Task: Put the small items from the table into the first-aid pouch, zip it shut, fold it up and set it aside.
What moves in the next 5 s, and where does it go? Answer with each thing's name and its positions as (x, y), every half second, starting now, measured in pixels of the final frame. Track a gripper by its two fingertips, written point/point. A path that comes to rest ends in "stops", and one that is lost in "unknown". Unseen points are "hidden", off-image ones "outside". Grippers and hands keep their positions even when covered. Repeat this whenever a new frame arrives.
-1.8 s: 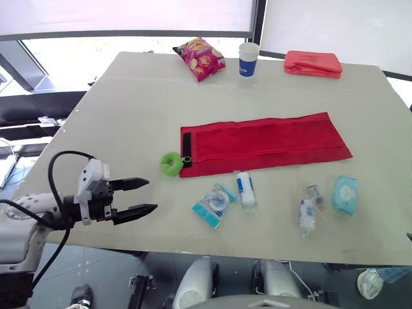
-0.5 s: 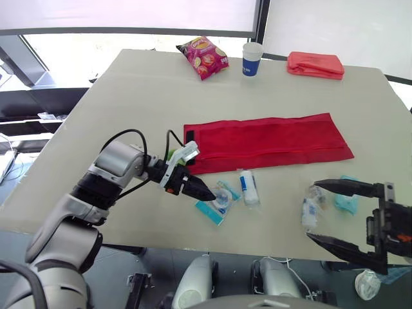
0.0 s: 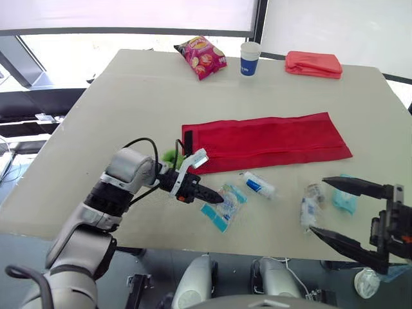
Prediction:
blue and clear tape packet: (223, 207) (233, 151) (236, 144) (242, 142) (245, 149) (246, 159) (233, 165) (224, 166) (219, 162) (219, 161) (217, 157)
white gauze roll with blue label: (259, 185) (259, 187) (259, 187) (257, 187) (257, 187) (257, 187) (256, 188) (252, 188) (246, 185) (248, 186) (250, 189)
left gripper: (223, 199)/(224, 201) (230, 150)/(230, 152) (234, 143)/(234, 145) (222, 148)/(220, 152) (216, 149)/(216, 154) (213, 149)/(214, 153) (220, 148)/(221, 151) (222, 152)/(224, 154) (220, 156)/(221, 158) stops
right gripper: (322, 180)/(309, 227) (270, 166)/(251, 178) (247, 151)/(244, 155) (249, 146)/(249, 149) (251, 154)/(252, 156) (252, 163)/(252, 166) (237, 166)/(237, 168) (228, 164)/(227, 167) (224, 157)/(223, 160) (225, 161)/(223, 164) (223, 163)/(221, 166)

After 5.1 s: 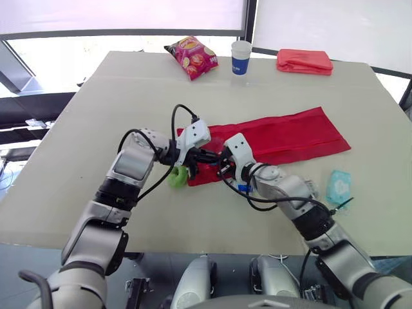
red first-aid pouch: (261, 144) (260, 144) (242, 144) (245, 144) (247, 144) (247, 146) (248, 152) (249, 153) (250, 154) stops
blue and clear tape packet: (216, 152) (212, 146) (189, 141) hidden hidden hidden hidden hidden hidden hidden hidden
white gauze roll with blue label: (250, 189) (254, 191) (256, 190) (258, 191) (259, 191) (259, 191) (259, 191) (260, 185) (257, 172) (256, 169) (256, 165)
left gripper: (220, 157)/(221, 160) (215, 157)/(216, 160) (190, 151)/(191, 154) (219, 142)/(224, 155) (241, 143)/(246, 156) (243, 149)/(244, 152) (247, 153)/(249, 155) (249, 153)/(250, 155) (251, 154)/(252, 156) stops
right gripper: (220, 158)/(218, 161) (232, 158)/(226, 166) (318, 159)/(302, 188) (351, 165)/(337, 202) (371, 165)/(357, 207) (350, 162)/(336, 202) (281, 176)/(272, 203) (264, 179)/(260, 190) (262, 173)/(258, 177) (261, 169)/(254, 175) (260, 165)/(250, 173)

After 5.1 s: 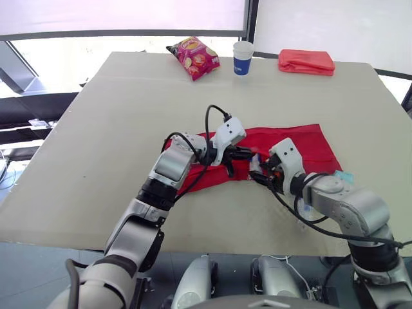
white gauze roll with blue label: (256, 165) (254, 162) (247, 152) hidden hidden hidden hidden hidden hidden hidden hidden
small wrapped white bandage roll: (308, 214) (308, 214) (308, 214) (308, 214) (308, 214) (308, 214) (309, 212) (283, 184) (268, 166) (259, 160) (260, 159)
left gripper: (254, 153)/(255, 155) (253, 154)/(254, 156) (253, 154)/(254, 157) (249, 157)/(251, 159) (246, 156)/(247, 158) (248, 156)/(249, 159) (252, 156)/(253, 159) (251, 159)/(252, 161) (254, 162)/(255, 163) stops
right gripper: (260, 165)/(249, 173) (260, 172)/(256, 175) (250, 156)/(248, 160) (313, 162)/(299, 185) (411, 196)/(392, 225) (339, 219)/(318, 236) (318, 216)/(293, 220) (291, 189)/(278, 193) (270, 167)/(264, 170) (265, 165)/(259, 169) (276, 169)/(269, 175)

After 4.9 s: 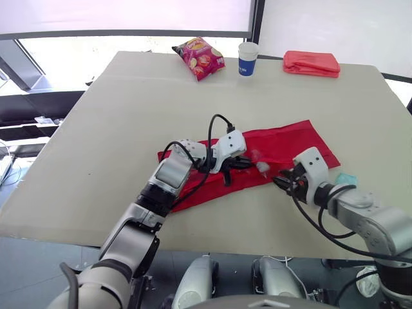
red first-aid pouch: (246, 162) (252, 165) (240, 161) (229, 155) (232, 148) (233, 151) (223, 155) (225, 155) (231, 156) (234, 156) (237, 157)
blue and clear tape packet: hidden hidden hidden hidden hidden (178, 141) (169, 140) (169, 140) hidden hidden hidden
white gauze roll with blue label: hidden hidden hidden hidden (225, 138) hidden (216, 142) hidden hidden hidden hidden
small wrapped white bandage roll: (259, 162) (261, 150) (246, 148) (235, 143) (240, 138) (240, 142) (230, 144) (232, 145) (239, 145) (244, 146) (246, 147)
small brown bottle in clear wrap: hidden hidden hidden (316, 194) (323, 198) (321, 196) (321, 204) (321, 204) (322, 204) (326, 202) (310, 184)
left gripper: (252, 163)/(253, 165) (259, 165)/(260, 168) (239, 161)/(240, 164) (222, 156)/(225, 164) (221, 144)/(229, 159) (239, 157)/(241, 160) (230, 154)/(234, 172) (234, 159)/(235, 161) (243, 157)/(245, 159) (248, 157)/(250, 159) (251, 158)/(252, 160)
right gripper: (279, 171)/(272, 178) (265, 159)/(261, 164) (299, 165)/(285, 183) (336, 162)/(317, 193) (371, 149)/(357, 188) (369, 154)/(355, 192) (369, 167)/(355, 202) (389, 192)/(371, 219) (372, 200)/(353, 224) (343, 205)/(323, 214) (315, 190)/(305, 195)

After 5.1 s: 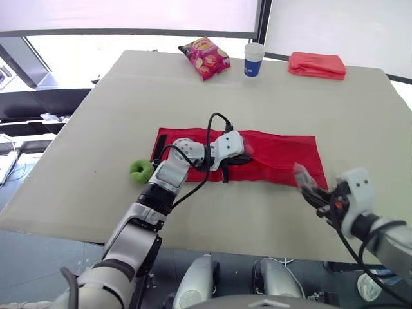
red first-aid pouch: (237, 157) (243, 159) (245, 157) (245, 156) (244, 158) (242, 158) (240, 161) (238, 164) (236, 166) (234, 167) (232, 169)
small wrapped white bandage roll: (247, 147) (248, 148) hidden hidden (245, 145) (243, 146) (243, 148) (243, 150) (243, 151) stops
small brown bottle in clear wrap: (306, 180) (264, 172) (259, 177) (257, 164) (258, 164) (256, 163) (258, 165) (259, 168) (261, 169) (263, 170) (265, 171)
left gripper: (252, 158)/(253, 160) (256, 159)/(258, 161) (259, 158)/(260, 161) (257, 159)/(259, 162) (242, 156)/(245, 168) (243, 165)/(244, 168) (243, 166)/(244, 169) (243, 167)/(245, 169) (243, 167)/(245, 170) stops
right gripper: (310, 187)/(302, 191) (269, 178)/(262, 182) (262, 179)/(256, 182) (259, 164)/(253, 167) (260, 162)/(254, 165) (258, 162)/(252, 165) (265, 163)/(253, 168) (271, 164)/(254, 171) (272, 166)/(257, 173) (270, 169)/(261, 174) (268, 173)/(265, 176)

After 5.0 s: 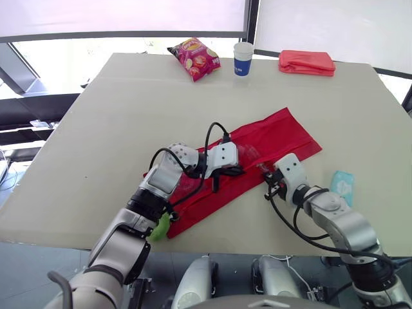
red first-aid pouch: (232, 169) (229, 168) (228, 166) (216, 158) (213, 155) (211, 154) (210, 154) (210, 155) stops
blue and clear tape packet: (181, 189) (187, 197) (180, 200) (160, 170) hidden hidden hidden hidden hidden hidden (151, 160)
small wrapped white bandage roll: (242, 154) hidden hidden (216, 144) hidden hidden hidden hidden hidden hidden hidden
small brown bottle in clear wrap: (265, 171) (257, 163) (243, 165) (232, 158) (232, 158) (230, 158) (229, 156) hidden hidden hidden hidden
left gripper: (243, 170)/(245, 173) (242, 173)/(243, 176) (230, 178)/(232, 181) (215, 155)/(216, 158) (221, 143)/(226, 160) (231, 148)/(235, 161) (234, 152)/(235, 157) (238, 148)/(241, 155) (244, 141)/(248, 153) (255, 140)/(259, 156) (266, 144)/(268, 161)
right gripper: (268, 173)/(265, 176) (261, 162)/(257, 165) (281, 165)/(265, 178) (318, 157)/(299, 185) (316, 158)/(296, 186) (314, 156)/(295, 185) (315, 156)/(294, 184) (322, 156)/(302, 185) (331, 157)/(312, 187) (339, 159)/(319, 189) (342, 160)/(323, 191)

